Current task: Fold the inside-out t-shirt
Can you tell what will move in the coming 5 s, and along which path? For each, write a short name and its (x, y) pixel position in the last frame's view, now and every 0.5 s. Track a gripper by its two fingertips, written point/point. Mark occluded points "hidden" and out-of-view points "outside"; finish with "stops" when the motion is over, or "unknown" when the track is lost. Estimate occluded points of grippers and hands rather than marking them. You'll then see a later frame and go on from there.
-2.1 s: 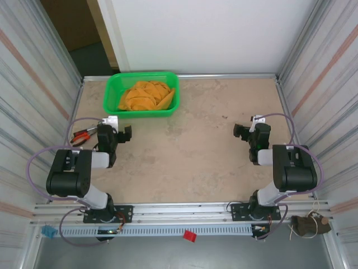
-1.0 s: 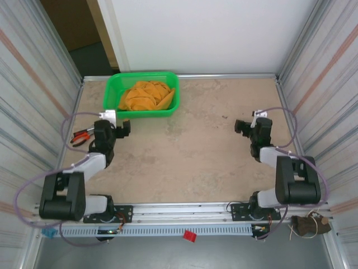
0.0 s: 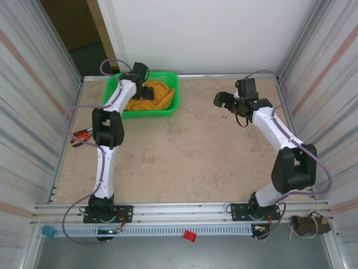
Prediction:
orange t-shirt: (146, 96) (146, 94) (148, 87) (142, 89) (137, 92) (134, 93) (157, 80) (181, 72) (170, 78) (141, 90) (155, 109)
green plastic basket: (142, 94) (142, 94) (142, 94) (142, 94) (142, 94) (143, 94) (168, 90) (220, 91) (252, 92) (263, 91) (265, 91)
robot's left gripper: (133, 98)/(149, 97) (151, 96)/(151, 96) (146, 67)/(146, 67) (138, 66)/(139, 66) (111, 72)/(111, 72) (129, 75)/(129, 75) (143, 61)/(143, 61) (162, 49)/(162, 49) (151, 38)/(151, 38) (144, 42)/(144, 42) (163, 58)/(163, 58)
robot's right gripper: (218, 101)/(234, 107) (217, 102)/(234, 108) (203, 99)/(218, 104) (175, 92)/(190, 95) (176, 91)/(188, 94) (177, 89)/(182, 90) (194, 89)/(195, 89) (251, 108)/(252, 110) (273, 119)/(274, 122) (278, 117)/(278, 119) (260, 90)/(269, 106)

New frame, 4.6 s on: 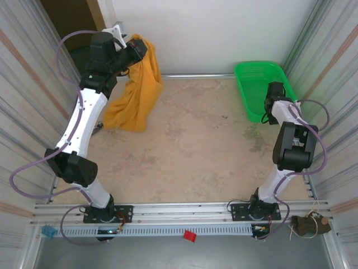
orange t-shirt: (135, 92) (160, 113) (180, 129) (178, 129) (171, 124) (168, 119) (167, 108) (169, 78) (167, 135) (166, 139) (166, 143)
robot's left gripper: (146, 44)/(146, 44) (169, 71)/(169, 71) (147, 125)/(162, 122) (156, 125)/(167, 122) (159, 105)/(159, 105) (154, 106)/(154, 106) (128, 87)/(128, 87) (103, 38)/(103, 38) (120, 143)/(128, 139) (121, 139)/(134, 132) (117, 167)/(131, 159)
robot's right gripper: (277, 114)/(278, 119) (255, 85)/(265, 100) (210, 106)/(224, 112) (192, 119)/(202, 122) (214, 103)/(214, 103) (180, 118)/(190, 119) (212, 88)/(212, 88) (246, 35)/(246, 35) (216, 148)/(226, 151) (208, 123)/(220, 125) (203, 149)/(217, 149)

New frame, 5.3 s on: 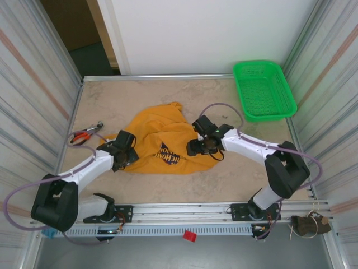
orange t-shirt: (166, 143) (165, 137) (168, 119) (170, 114) (168, 122) (166, 130) (167, 129) (165, 126) (163, 124) (167, 130) (173, 139)
robot's left gripper: (119, 164)/(133, 157) (128, 154)/(128, 154) (117, 105)/(117, 104) (115, 77)/(115, 77) (125, 98)/(138, 90) (133, 153)/(149, 147) (140, 167)/(140, 167) (128, 140)/(128, 140) (122, 137)/(122, 137) (117, 127)/(117, 127) (120, 147)/(120, 147)
robot's right gripper: (191, 151)/(204, 149) (195, 154)/(195, 154) (213, 102)/(213, 102) (233, 72)/(233, 72) (206, 94)/(215, 96) (204, 137)/(212, 139) (199, 138)/(207, 140) (189, 141)/(197, 142) (190, 143)/(190, 143) (216, 125)/(216, 125) (219, 148)/(230, 152)

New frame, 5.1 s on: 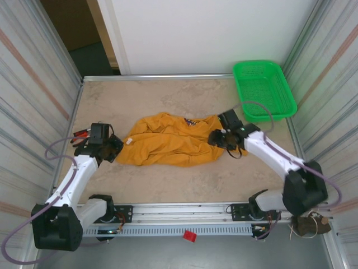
orange t-shirt: (175, 141) (175, 141) (176, 141) (175, 117) (175, 91) (180, 128) (184, 146) (183, 145) (182, 144) (181, 142) (183, 126)
robot's left gripper: (121, 146)/(121, 146) (121, 146)/(121, 146) (121, 145)/(121, 145) (116, 123)/(116, 123) (105, 66)/(105, 66) (119, 102)/(122, 94) (127, 137)/(137, 129) (137, 147)/(146, 143) (139, 110)/(139, 110) (136, 108)/(136, 108) (135, 108)/(135, 108)
robot's right gripper: (211, 141)/(221, 143) (191, 143)/(200, 142) (184, 147)/(193, 145) (199, 115)/(199, 115) (228, 60)/(228, 60) (217, 92)/(218, 92) (203, 121)/(214, 121) (199, 127)/(209, 127) (197, 124)/(207, 124) (191, 121)/(200, 120) (194, 129)/(202, 128)

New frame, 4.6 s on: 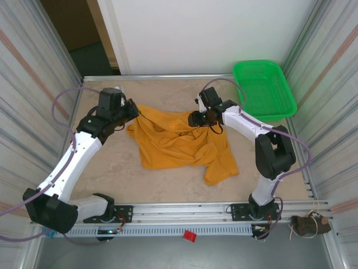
orange t-shirt: (181, 142) (183, 123) (185, 103) (182, 93) (175, 88) (170, 49) (173, 90) (175, 122) (175, 122) (175, 123) (173, 127)
robot's left gripper: (135, 108)/(135, 108) (135, 108)/(135, 108) (117, 84)/(117, 84) (97, 55)/(97, 55) (124, 28)/(124, 28) (103, 54)/(103, 54) (115, 151)/(120, 145) (116, 139)/(128, 129) (139, 88)/(151, 83) (146, 95)/(146, 95) (131, 102)/(131, 102)
robot's right gripper: (191, 122)/(200, 121) (197, 129)/(199, 129) (222, 76)/(222, 76) (252, 53)/(252, 53) (230, 32)/(230, 32) (233, 38)/(233, 38) (211, 154)/(211, 154) (217, 124)/(228, 128) (212, 98)/(222, 103) (210, 92)/(213, 93) (219, 98)/(219, 98)

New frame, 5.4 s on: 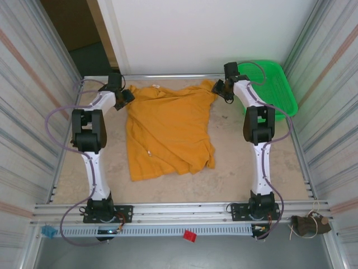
orange t-shirt: (169, 129) (169, 129) (169, 129) (169, 129) (174, 121) (175, 120) (177, 122) (178, 123) (177, 123) stops
robot's left gripper: (122, 104)/(131, 98) (164, 132)/(177, 138) (166, 159)/(176, 174) (169, 165)/(175, 174) (181, 138)/(181, 138) (179, 133)/(179, 133) (193, 126)/(193, 126) (198, 120)/(198, 120) (189, 118)/(189, 118) (191, 109)/(191, 109) (190, 102)/(190, 102)
robot's right gripper: (214, 92)/(221, 95) (216, 121)/(227, 126) (229, 128)/(242, 136) (231, 128)/(244, 136) (211, 144)/(221, 149) (191, 159)/(191, 159) (180, 140)/(180, 140) (180, 132)/(180, 132) (169, 122)/(177, 124) (172, 124)/(184, 129) (174, 124)/(186, 131)

